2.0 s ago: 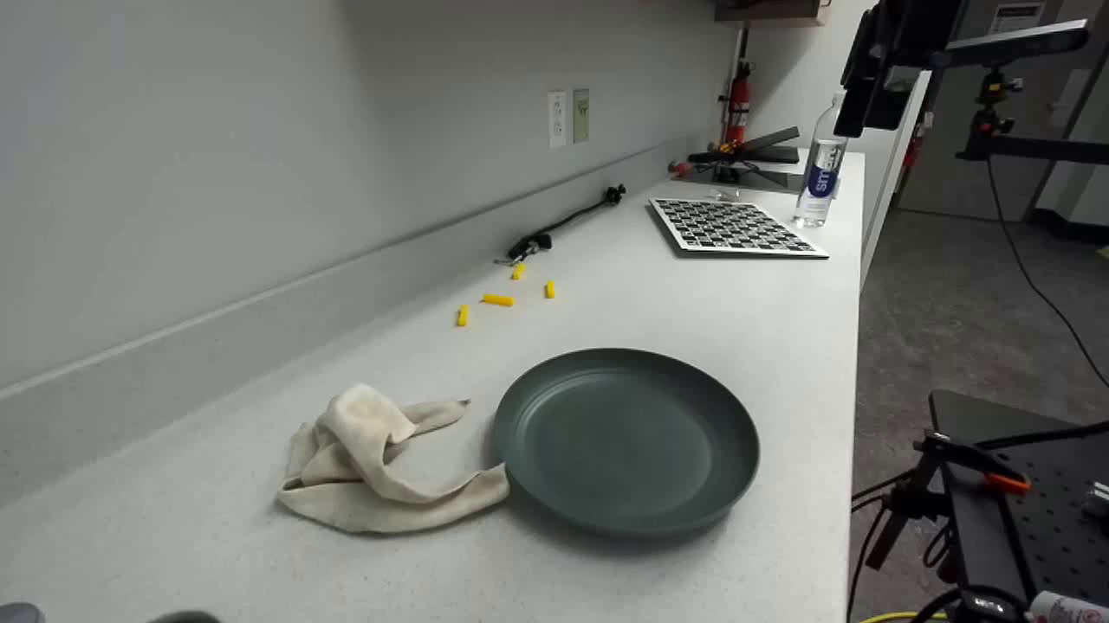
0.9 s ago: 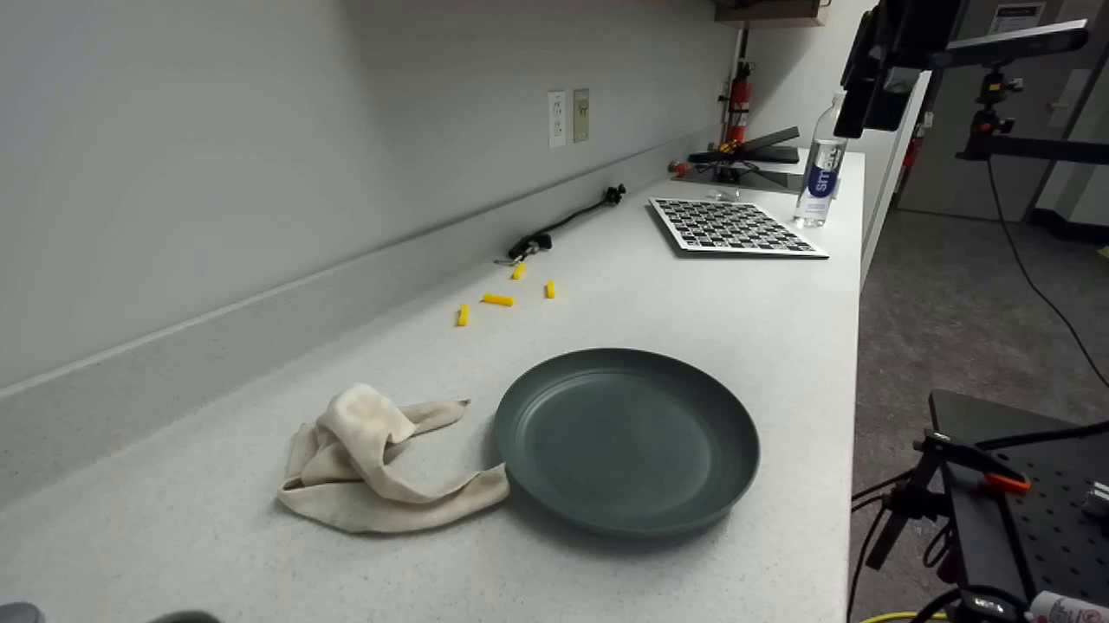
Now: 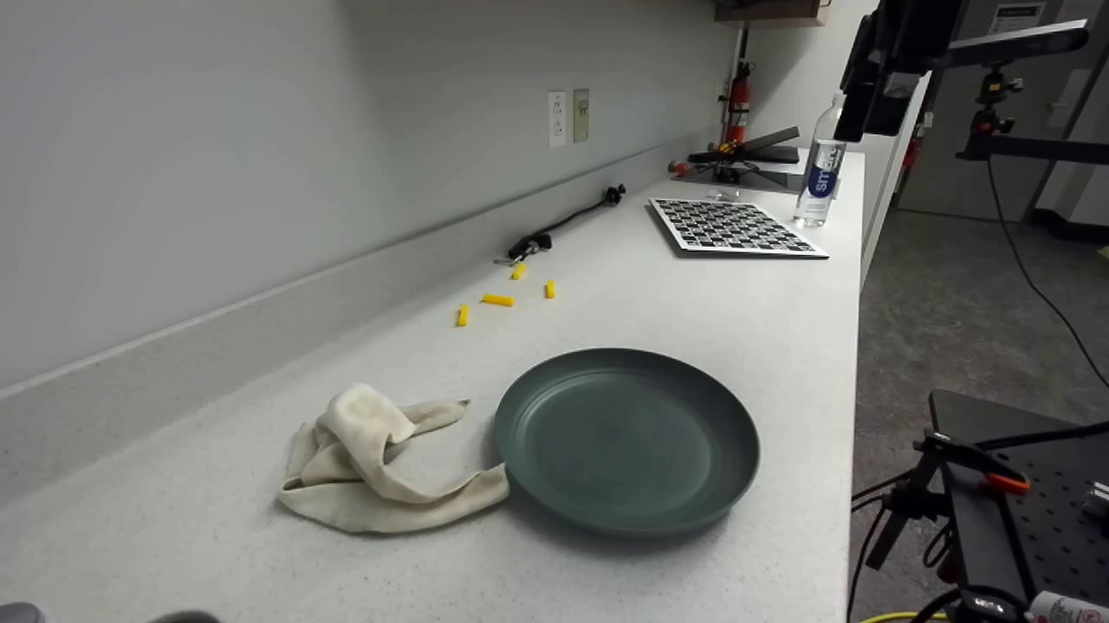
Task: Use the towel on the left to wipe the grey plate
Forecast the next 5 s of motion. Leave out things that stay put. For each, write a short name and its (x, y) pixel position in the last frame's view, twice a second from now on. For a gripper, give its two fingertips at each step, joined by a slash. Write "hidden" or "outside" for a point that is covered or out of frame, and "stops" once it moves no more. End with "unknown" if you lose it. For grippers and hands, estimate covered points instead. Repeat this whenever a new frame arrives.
gripper: (848, 141)/(877, 136) (823, 160)/(847, 160) (809, 167)/(830, 169) (761, 192)/(793, 204) (650, 226)/(690, 249) (645, 232)/(684, 256) (645, 231)/(687, 259) (525, 240)/(559, 287) (371, 267)/(389, 328) (356, 362)/(369, 433) (352, 412)/(364, 485)

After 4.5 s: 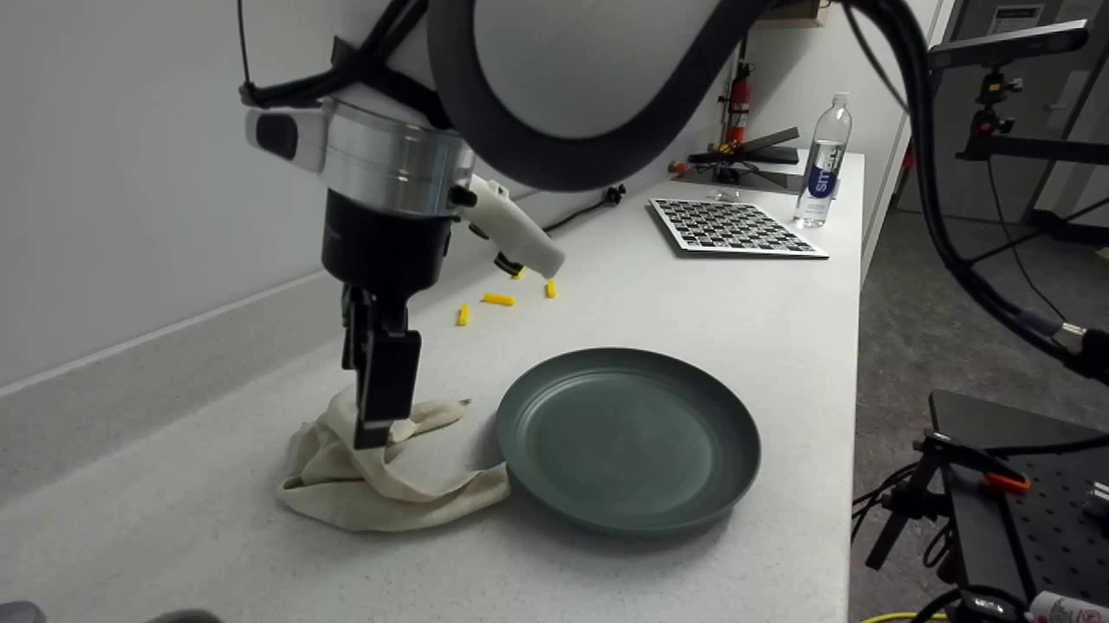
beige towel: (378, 464) (378, 464) (379, 465) (379, 463) (364, 442) (329, 404) (326, 337) (387, 300) (521, 298) (571, 309) (577, 310)
gripper: (357, 368)/(370, 439) (351, 414)/(362, 488) (353, 441)/(365, 515) (362, 448)/(371, 507) (351, 432)/(351, 448) (291, 379)/(290, 383) (265, 254)/(263, 257) (383, 194)/(383, 197) (526, 207)/(527, 210) (576, 226)/(576, 229) (578, 227)/(579, 230)

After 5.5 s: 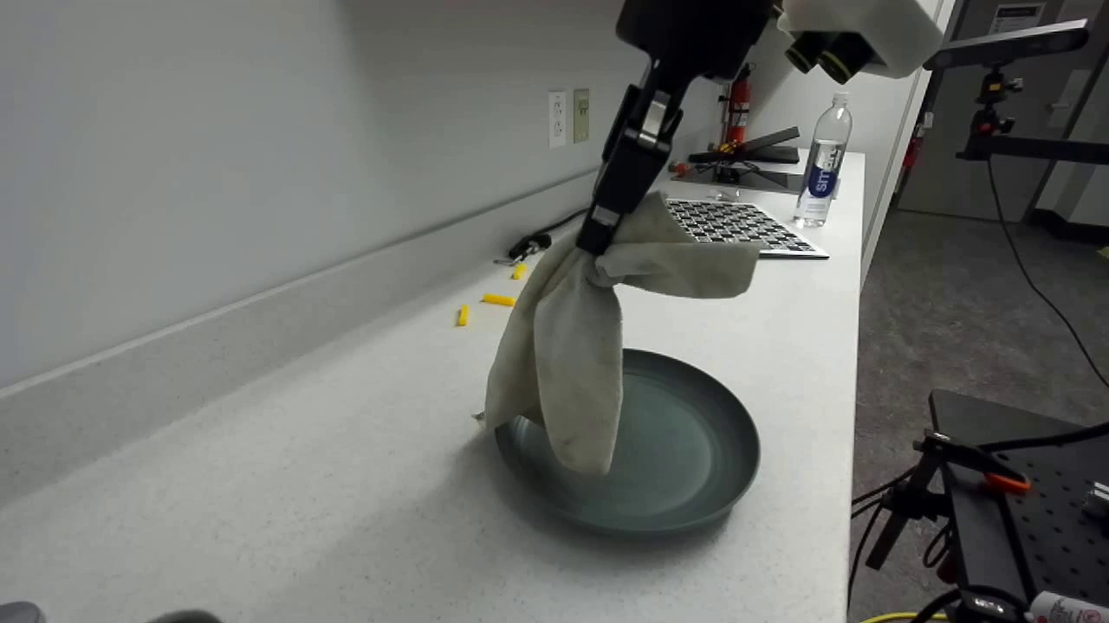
beige towel: (587, 325) (618, 335) (649, 345) (653, 348) (652, 351) (566, 378) (569, 400) (583, 411) (572, 433) (561, 455) (569, 461)
grey plate: (627, 440) (627, 440) (627, 440) (627, 440) (627, 440) (627, 440) (627, 440) (626, 441) (621, 450) (616, 460) (612, 471)
gripper: (589, 243)/(588, 245) (626, 265)/(625, 267) (645, 271)/(643, 273) (647, 270)/(645, 273) (648, 274)/(646, 277) (534, 296)/(532, 299) (572, 329)/(569, 332) (612, 340)/(610, 343) (627, 368)/(625, 370) (611, 386)/(609, 389) (582, 444)/(579, 447)

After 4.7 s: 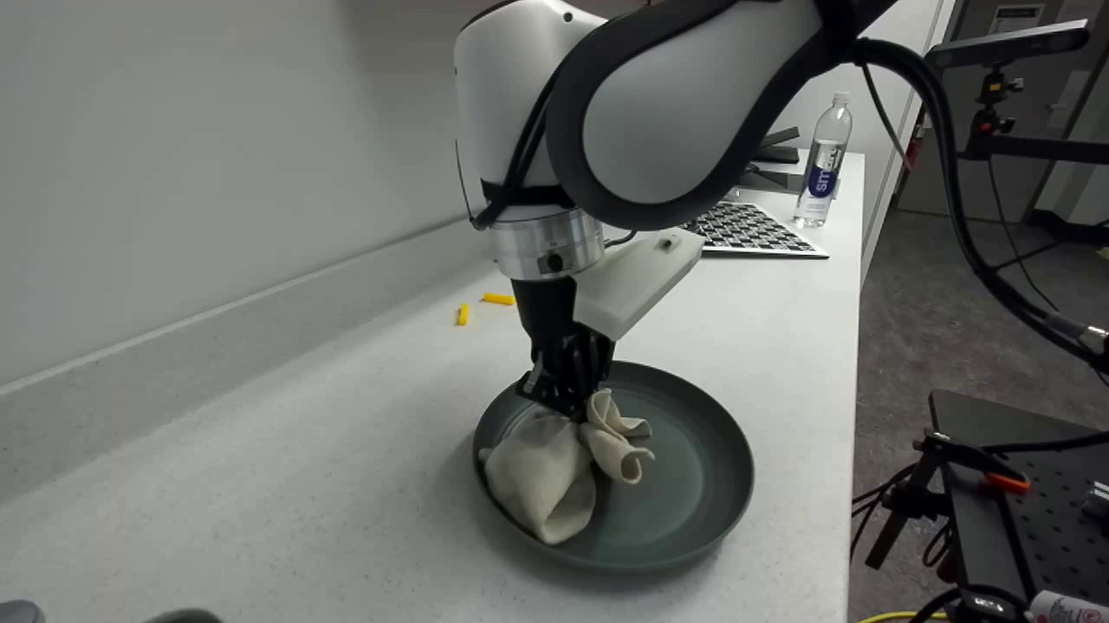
beige towel: (556, 466) (579, 457) (607, 447) (635, 441) (576, 476) (544, 447) (563, 438) (646, 461) (667, 477) (557, 412) (490, 322)
grey plate: (613, 464) (611, 477) (610, 486) (610, 486) (609, 485) (599, 479) stops
gripper: (589, 425)/(586, 428) (591, 428)/(588, 432) (664, 385)/(662, 388) (687, 376)/(686, 379) (519, 453)/(516, 457) (469, 390)/(466, 394) (550, 354)/(548, 357) (702, 397)/(701, 402) (701, 426)/(699, 431) (538, 327)/(535, 331) (482, 221)/(479, 224)

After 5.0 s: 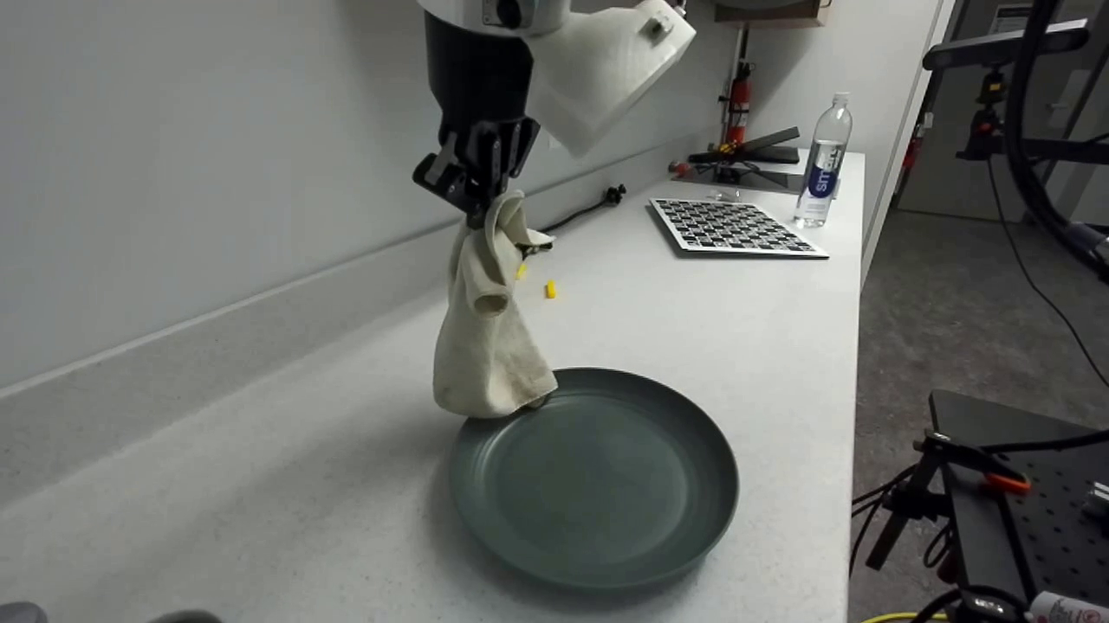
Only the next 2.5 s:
beige towel: (490, 322) (521, 296) (554, 339) (587, 386) (596, 391) (596, 391)
gripper: (482, 221)/(479, 224) (519, 194)/(516, 198) (547, 167)/(543, 170) (571, 148)/(537, 176) (560, 155)/(481, 205) (516, 181)/(427, 221)

